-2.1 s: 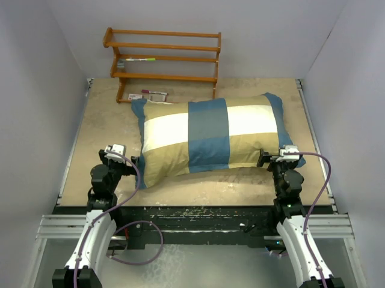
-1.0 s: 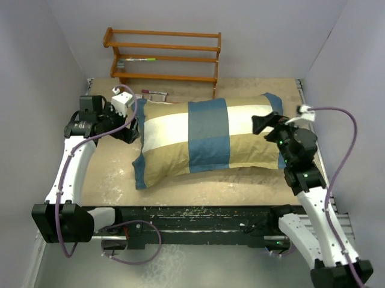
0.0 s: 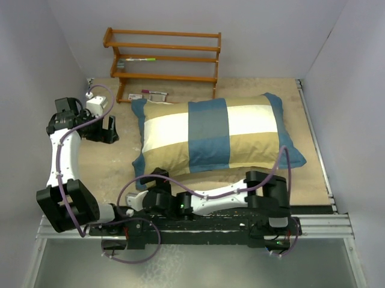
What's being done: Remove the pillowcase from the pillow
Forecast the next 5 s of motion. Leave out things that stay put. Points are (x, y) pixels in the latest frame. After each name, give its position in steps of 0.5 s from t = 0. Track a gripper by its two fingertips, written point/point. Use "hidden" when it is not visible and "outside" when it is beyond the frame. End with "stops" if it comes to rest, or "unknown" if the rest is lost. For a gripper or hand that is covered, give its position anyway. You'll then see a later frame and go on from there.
blue, tan and cream plaid pillowcase: (211, 137) (214, 133) (203, 115) (201, 119) (198, 138) (203, 142) (202, 138) (199, 130) (189, 116) (185, 114) (179, 114)
white pillow: hidden hidden hidden hidden hidden hidden hidden hidden (189, 116) (185, 114) (179, 114)
robot's left gripper: (100, 134)/(118, 138) (101, 134)/(119, 139) (106, 126)/(124, 138) (111, 94)/(129, 119) (121, 95)/(134, 124) (145, 130)/(151, 153) (146, 133)/(152, 156) (150, 132)/(152, 133) (136, 123)/(137, 124) (126, 116)/(140, 123) (146, 85)/(162, 103)
robot's right gripper: (159, 187)/(156, 168) (153, 156)/(153, 156) (161, 100)/(161, 99) (183, 74)/(183, 73) (164, 119)/(164, 119) (148, 130)/(148, 129) (146, 117)/(147, 116) (151, 101)/(164, 90) (253, 89)/(272, 95) (221, 107)/(240, 109) (227, 96)/(234, 96)

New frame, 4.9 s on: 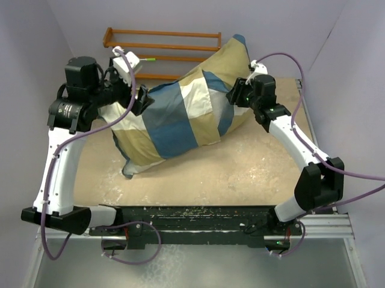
blue, tan and cream plaid pillowcase: (179, 113) (180, 114) (188, 117) (189, 122) (172, 128) (158, 138) (155, 142) (160, 142) stops
white pillow: (179, 113) (180, 114) (188, 117) (190, 121) (174, 127) (161, 136) (159, 139) (164, 140) stops
robot's left gripper: (137, 82)/(154, 99) (184, 101)/(194, 117) (188, 79)/(197, 98) (183, 104)/(190, 118) (168, 115)/(168, 115) (148, 128)/(148, 128) (148, 132)/(148, 132) (147, 130)/(147, 130) (143, 114)/(156, 130) (188, 116)/(193, 133) (194, 119)/(197, 134)
robot's right gripper: (227, 95)/(237, 96) (222, 100)/(222, 100) (222, 98)/(224, 97) (261, 102)/(278, 112) (237, 109)/(247, 115) (206, 101)/(226, 103) (184, 112)/(193, 111) (212, 106)/(212, 106) (213, 116)/(213, 116) (204, 117)/(205, 117) (202, 118)/(202, 118)

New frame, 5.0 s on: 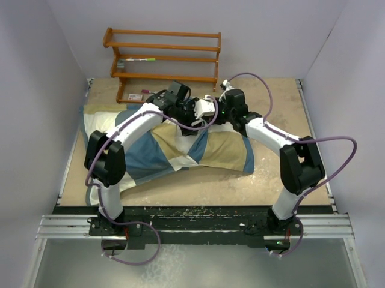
blue, tan and cream plaid pillowcase: (162, 145) (162, 143) (162, 139) (161, 139) (162, 134) (157, 130) (154, 111) (150, 118) (152, 118) (158, 118) (162, 122)
white pillow: (166, 142) (166, 140) (163, 139) (161, 139) (161, 134) (154, 130) (152, 112) (150, 118) (151, 118) (157, 118) (162, 121)
robot's left gripper: (194, 119)/(197, 134) (192, 125)/(192, 125) (173, 123)/(173, 123) (167, 124)/(167, 124) (159, 108)/(159, 108) (147, 99)/(147, 99) (137, 90)/(137, 90) (142, 93)/(142, 93) (143, 94)/(143, 94) (143, 94)/(143, 94) (151, 94)/(151, 94)
robot's right gripper: (202, 118)/(202, 118) (204, 111)/(210, 113) (225, 86)/(239, 93) (220, 94)/(222, 96) (242, 88)/(242, 88) (245, 114)/(246, 114) (235, 98)/(249, 104) (233, 89)/(246, 95) (224, 92)/(230, 96) (234, 90)/(234, 90) (257, 103)/(257, 103)

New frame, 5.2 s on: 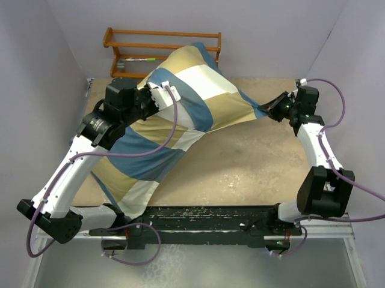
blue, tan and cream plaid pillowcase: (163, 124) (159, 122) (158, 128) (155, 131) (182, 99) (193, 91) (190, 100) (194, 101) (198, 102) (194, 98) (184, 99)
white pillow: (163, 122) (159, 121) (158, 126) (155, 130) (181, 102) (193, 95) (190, 103) (194, 104) (198, 106) (193, 102) (182, 103)
robot's left gripper: (154, 96)/(154, 96) (134, 93)/(134, 93) (151, 102)/(151, 102) (151, 105)/(151, 105) (149, 73)/(166, 99) (124, 60)/(149, 90) (141, 59)/(159, 87) (147, 59)/(160, 94) (176, 80)/(176, 81) (159, 56)/(159, 56) (149, 67)/(149, 67)
robot's right gripper: (261, 108)/(261, 108) (278, 104)/(285, 110) (217, 76)/(238, 77) (198, 99)/(204, 106) (198, 30)/(198, 30) (162, 52)/(162, 52) (169, 77)/(169, 77) (172, 87)/(172, 87) (174, 87)/(174, 80) (221, 103)/(233, 88) (192, 140)/(206, 119)

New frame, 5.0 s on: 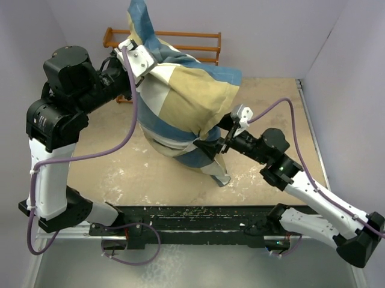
blue, tan and cream plaid pillowcase: (183, 99) (180, 93) (185, 84) (179, 79) (163, 78) (168, 77) (170, 77) (170, 77) (161, 80) (153, 96) (156, 91)
white pillow: (182, 103) (179, 96) (185, 88) (179, 83) (163, 81) (168, 80) (170, 80) (170, 81) (163, 83) (154, 99) (157, 95)
robot's left gripper: (149, 67)/(149, 67) (149, 73)/(149, 73) (123, 76)/(147, 102) (143, 98)/(155, 128) (180, 102)/(183, 122) (152, 93)/(161, 104) (154, 93)/(159, 105) (152, 86)/(155, 89) (141, 57)/(141, 57) (152, 78)/(152, 78) (145, 65)/(162, 92)
robot's right gripper: (193, 141)/(206, 120) (206, 102)/(208, 100) (211, 95)/(212, 95) (221, 92)/(221, 92) (197, 87)/(197, 87) (198, 86)/(198, 86) (198, 86)/(198, 86) (199, 87)/(200, 87) (200, 89)/(215, 85) (174, 119)/(186, 103) (182, 88)/(183, 88)

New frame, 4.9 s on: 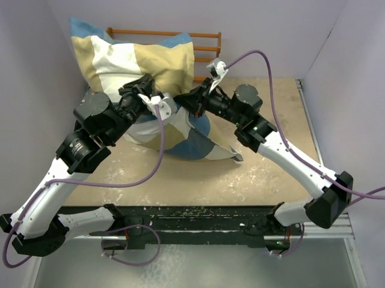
blue, tan and cream plaid pillowcase: (151, 96) (169, 78) (168, 79) (171, 79) (173, 79) (173, 80) (174, 80) (180, 79) (178, 79) (180, 79) (184, 80)
white pillow: (152, 99) (170, 82) (169, 83) (172, 83) (173, 83) (173, 84) (174, 84) (180, 83) (178, 83) (180, 83) (183, 85)
robot's left gripper: (152, 75)/(155, 80) (143, 96)/(154, 122) (145, 84)/(155, 101) (143, 75)/(156, 97) (142, 87)/(156, 112) (140, 75)/(158, 97) (145, 79)/(160, 102) (141, 70)/(157, 89) (135, 65)/(154, 84) (135, 62)/(148, 72) (149, 65)/(149, 65)
robot's right gripper: (175, 96)/(176, 96) (203, 69)/(203, 69) (199, 74)/(199, 74) (205, 77)/(205, 77) (206, 77)/(207, 77) (207, 79)/(208, 79) (207, 79)/(207, 79) (207, 79)/(208, 79) (207, 80)/(207, 80) (208, 81)/(208, 81) (203, 84)/(209, 83)

